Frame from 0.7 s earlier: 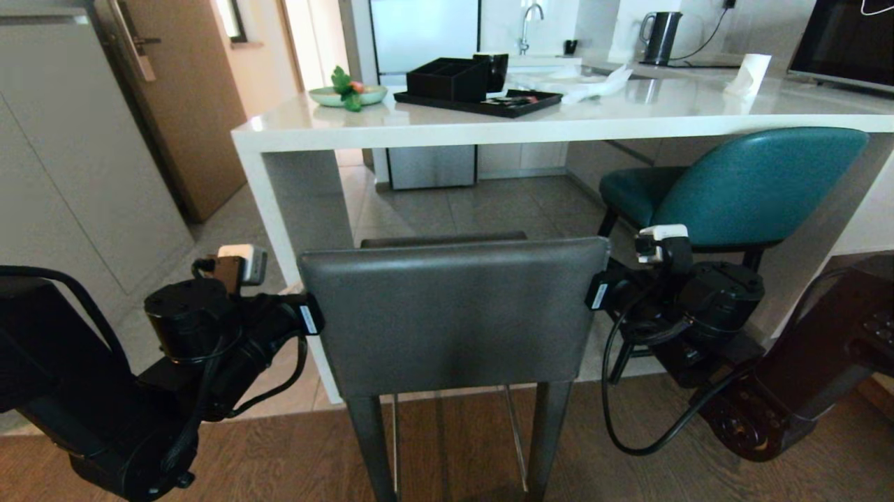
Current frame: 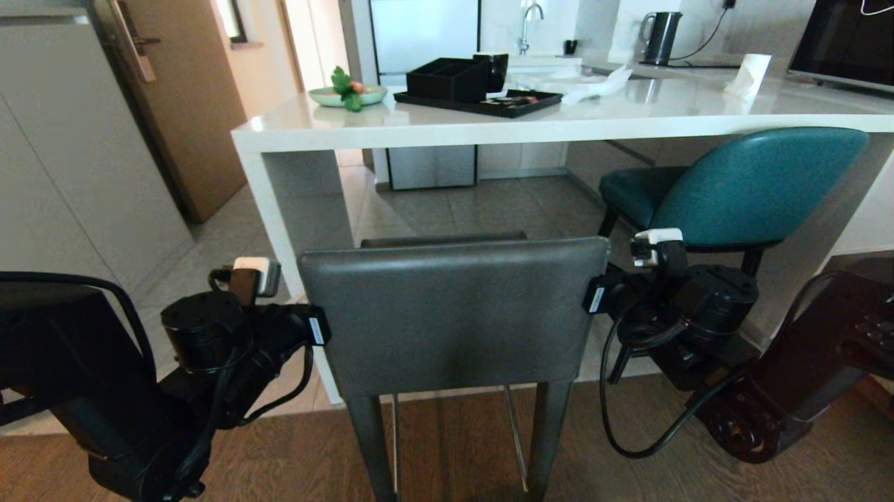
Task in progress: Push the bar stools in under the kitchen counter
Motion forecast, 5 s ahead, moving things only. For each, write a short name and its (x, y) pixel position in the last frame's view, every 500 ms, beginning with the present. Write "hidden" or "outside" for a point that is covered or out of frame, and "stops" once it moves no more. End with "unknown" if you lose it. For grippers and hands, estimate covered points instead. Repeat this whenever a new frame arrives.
robot's left gripper: (310, 293) (311, 294) (311, 294) (312, 295) (311, 298) (282, 316) (202, 311) (56, 320) outside outside outside
robot's right gripper: (602, 259) (598, 258) (596, 258) (595, 259) (594, 263) (609, 276) (699, 295) (876, 306) outside stops

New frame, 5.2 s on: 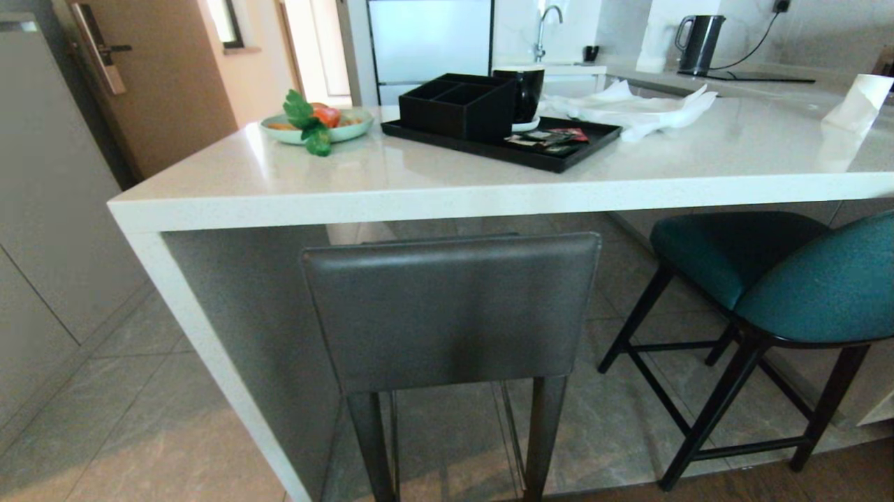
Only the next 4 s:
grey leather bar stool: (451, 343) (451, 343) (451, 343) (451, 343) (451, 343) (404, 343) (354, 348) (347, 365) (349, 371)

